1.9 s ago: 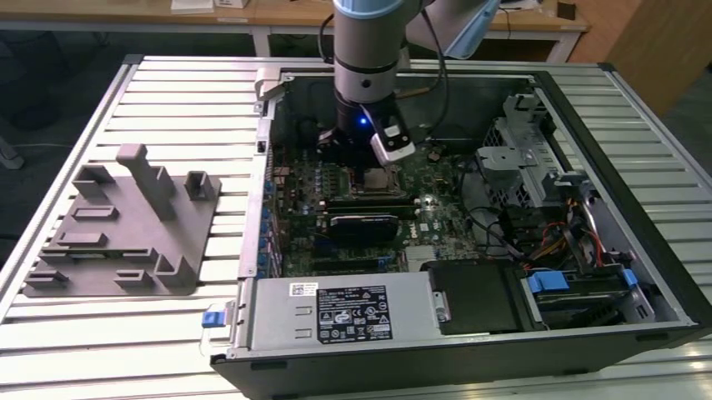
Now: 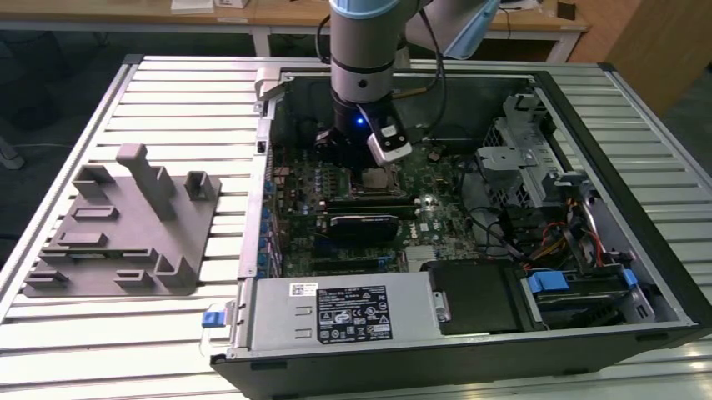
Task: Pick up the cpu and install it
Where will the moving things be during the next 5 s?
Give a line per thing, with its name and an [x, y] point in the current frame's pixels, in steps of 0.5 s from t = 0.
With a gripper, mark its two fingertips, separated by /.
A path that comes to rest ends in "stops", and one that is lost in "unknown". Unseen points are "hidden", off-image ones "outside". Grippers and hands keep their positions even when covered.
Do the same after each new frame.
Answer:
gripper: [356, 181]/[355, 181] [355, 180]/[355, 180] [356, 178]/[355, 178] [356, 176]/[355, 176] [356, 173]/[356, 173] [356, 173]/[356, 173] [358, 173]/[358, 173] [365, 172]/[365, 172] [373, 172]/[372, 172] stops

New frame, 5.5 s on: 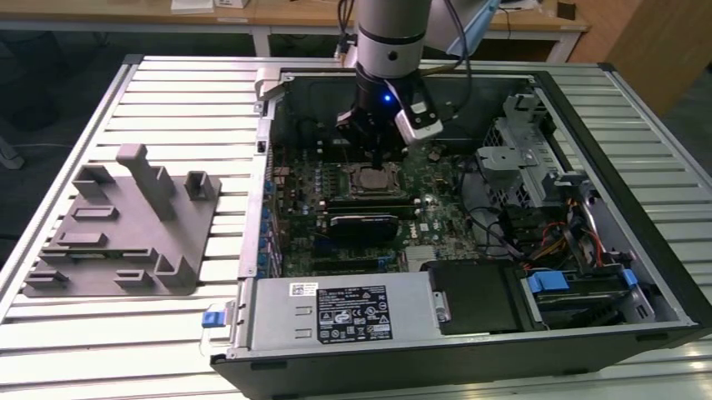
gripper: [376, 166]/[375, 166] [376, 165]/[376, 165] [376, 165]/[376, 165] [378, 165]/[377, 165] [378, 165]/[377, 165] [378, 165]/[377, 165] [375, 165]/[375, 165] [371, 165]/[371, 165] [368, 165]/[367, 165] [365, 165]/[364, 165] [362, 165]/[361, 165]

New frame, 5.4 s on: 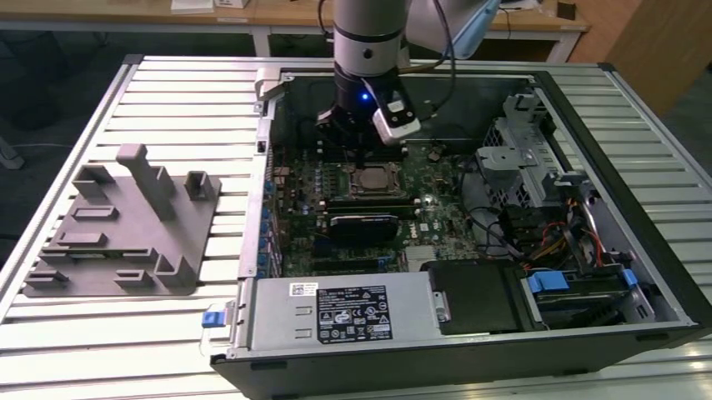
gripper: [359, 165]/[359, 165] [356, 165]/[356, 165] [351, 165]/[350, 165] [345, 165]/[344, 165] [338, 166]/[337, 165] [334, 165]/[333, 165] [331, 162]/[331, 162] [329, 157]/[329, 157] [329, 149]/[328, 149] [328, 143]/[328, 143] [328, 142]/[328, 142]

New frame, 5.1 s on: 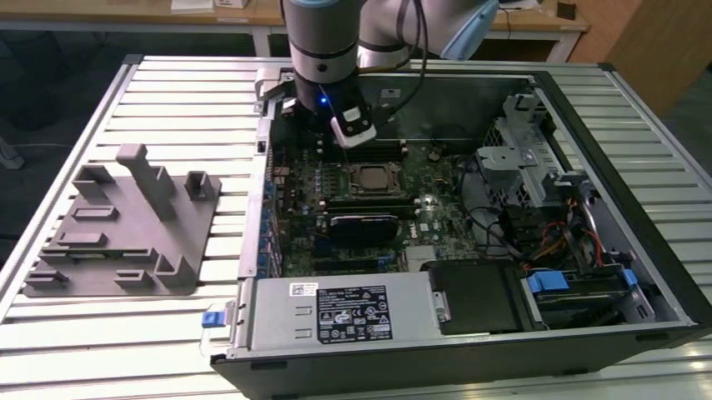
metal CPU socket lever: [343, 151] [349, 150] [357, 152] [366, 156] stops
gripper: [328, 142]/[328, 142] [332, 142]/[332, 142] [342, 142]/[342, 142] [350, 142]/[350, 142] [352, 142]/[352, 142] [353, 142]/[353, 142] [357, 143]/[356, 143] [360, 144]/[360, 144] [362, 147]/[361, 146] stops

